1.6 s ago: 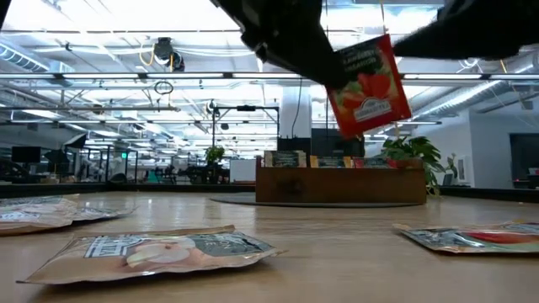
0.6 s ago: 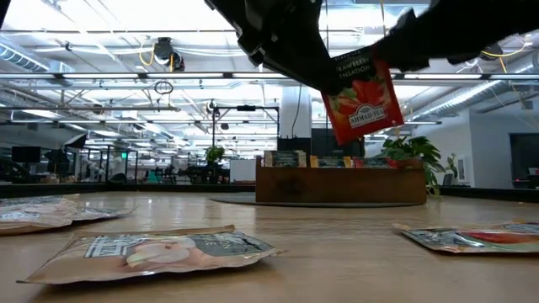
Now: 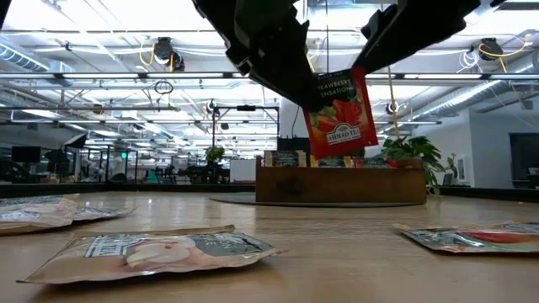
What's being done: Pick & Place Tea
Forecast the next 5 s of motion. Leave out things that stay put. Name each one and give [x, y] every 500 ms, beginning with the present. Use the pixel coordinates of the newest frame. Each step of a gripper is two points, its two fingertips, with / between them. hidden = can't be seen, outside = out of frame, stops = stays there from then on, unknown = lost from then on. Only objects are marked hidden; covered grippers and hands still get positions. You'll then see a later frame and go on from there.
red strawberry tea packet: [339, 114] [342, 113] [344, 113] [351, 113] [376, 118] [378, 134] [380, 149] [382, 165] [383, 170] stops
robot's left gripper: [321, 112]/[321, 112] [326, 111]/[326, 111] [325, 112]/[325, 112] [313, 109]/[319, 111] [269, 124]/[272, 130] [262, 130]/[266, 136] [254, 143]/[256, 151] [256, 141]/[259, 149] [257, 142]/[260, 149] [291, 139]/[291, 135] [347, 157]/[361, 152]
robot's right gripper: [358, 69]/[349, 76] [352, 87]/[344, 91] [342, 89]/[342, 89] [351, 88]/[351, 88] [378, 103]/[378, 103] [378, 138]/[378, 138] [377, 152]/[377, 152] [381, 154]/[381, 154] [376, 136]/[375, 136] [471, 119]/[457, 123] outside

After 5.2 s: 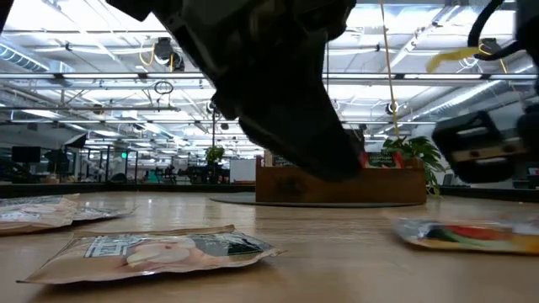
orange mango tea packet: [472, 235] [441, 227] [433, 223] [425, 219] [361, 208] [334, 120] [338, 112] [339, 113] [360, 74] [376, 46] [374, 49]
red tea packet: hidden [515, 229] [511, 231] [507, 233] [499, 232] [495, 223] stops
robot's left gripper: [344, 178]/[358, 175] [339, 207]/[356, 206] [348, 236]/[365, 234] [363, 253]/[379, 250] [339, 213]/[339, 213] [320, 108]/[320, 108] [323, 102]/[323, 102] [327, 100]/[327, 100] [319, 66]/[325, 59] [337, 39]/[356, 17] [347, 40]/[351, 35]
robot's right gripper: outside outside [510, 293]/[510, 293] [503, 297]/[503, 297] [474, 274]/[474, 274] [383, 101]/[380, 102] [369, 72]/[347, 93] [338, 115]/[337, 116] [366, 85]/[365, 86] [386, 53]/[385, 54] [379, 61]/[378, 61]

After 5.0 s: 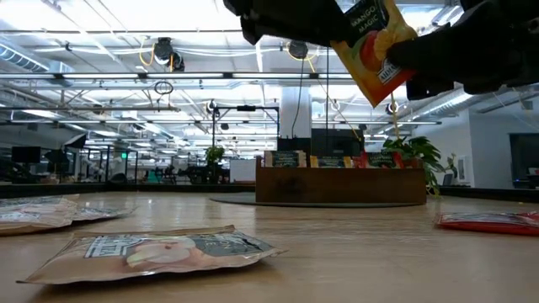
orange mango tea packet: [374, 49] [367, 66] [338, 103] [337, 104] [347, 90] [368, 65] [375, 62] [367, 76] [362, 85] [359, 90] [355, 95]
robot's left gripper: [347, 40]/[351, 35] [311, 82]/[311, 81] [295, 99]/[295, 99] [294, 100]/[294, 100] [301, 94]/[303, 92] [313, 72]/[328, 67] [338, 57]/[350, 45] [349, 45]/[350, 45] [325, 74]/[325, 74] stops
robot's right gripper: [379, 61]/[378, 61] [381, 77]/[378, 79] [360, 66]/[346, 80] [312, 78]/[304, 90] [321, 87]/[321, 87] [355, 53]/[355, 53] [358, 54]/[358, 54] [356, 59]/[356, 59] [370, 59]/[359, 66] [340, 83]/[329, 91] [332, 88]/[332, 88]

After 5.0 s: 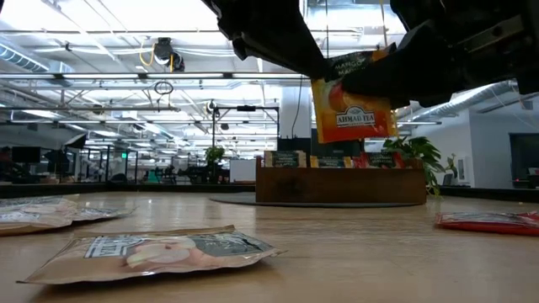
orange mango tea packet: [355, 95] [345, 117] [335, 138] [328, 155] [328, 164] [328, 172] stops
robot's left gripper: [327, 77]/[327, 77] [257, 48]/[255, 40] [232, 99]/[229, 98] [232, 103]/[230, 103] [232, 103]/[231, 103] [222, 111]/[221, 111] [187, 130]/[186, 130] [28, 160]/[21, 161] outside [18, 158]/outside outside
robot's right gripper: [332, 88]/[332, 88] [331, 103]/[331, 103] [323, 123]/[323, 123] [316, 151]/[316, 151] [317, 156]/[316, 158] [310, 115]/[307, 121] [336, 58]/[329, 62] [341, 115]/[340, 115] [367, 130]/[367, 130] [378, 133]/[378, 133] [379, 136]/[379, 136]

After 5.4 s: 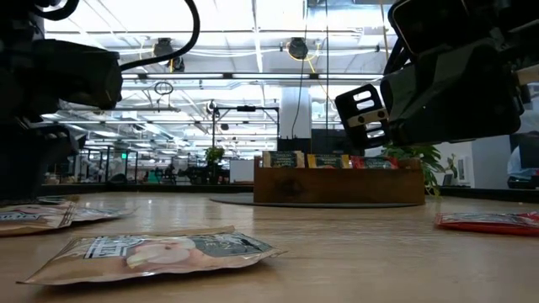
tan tea packet: [25, 216] [32, 212] [78, 168] [177, 108] [267, 93] [275, 124] [281, 153] [282, 169] stops
robot's left gripper: [9, 225]/outside outside [30, 190]/[29, 189] [156, 56]/[156, 56] [244, 84]/[244, 84] [266, 128]/[266, 128] [263, 138]/[263, 138] [261, 161]/[261, 161] [268, 133]/[269, 134] [295, 65]/[294, 59] [351, 24]/[349, 20]
robot's right gripper: [379, 136]/[379, 136] [378, 136]/[378, 136] [377, 137]/[377, 137] [373, 122]/[373, 122] [465, 108]/[465, 108] [470, 130]/[470, 130] [477, 105]/[477, 105] [476, 105]/[476, 105] [475, 99]/[475, 99] [483, 102]/[483, 102] [466, 106]/[466, 106]

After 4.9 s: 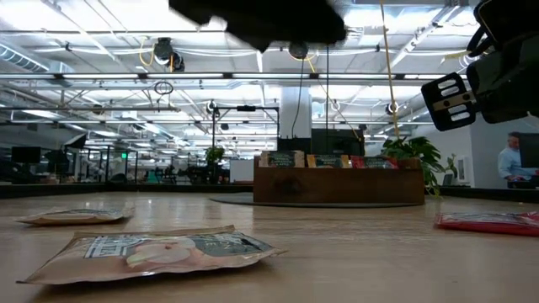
robot's left gripper: [348, 41]/[345, 33] [337, 66]/[336, 66] [315, 137]/[314, 136] [331, 129]/[331, 127] [416, 105]/[417, 104] [477, 190]/[479, 189] [467, 199]/[470, 199] [464, 205]/[465, 205] [479, 205]/[480, 206] [456, 204]/[456, 204] [473, 245]/[474, 246]
robot's right gripper: [476, 104]/[476, 104] [462, 99]/[462, 99] [458, 122]/[458, 122] [446, 146]/[445, 146] [464, 117]/[464, 117] [481, 143]/[481, 143] [532, 180]/[522, 188] [507, 209]/[505, 230] [519, 219]/[519, 241] [535, 239]/[534, 259] outside

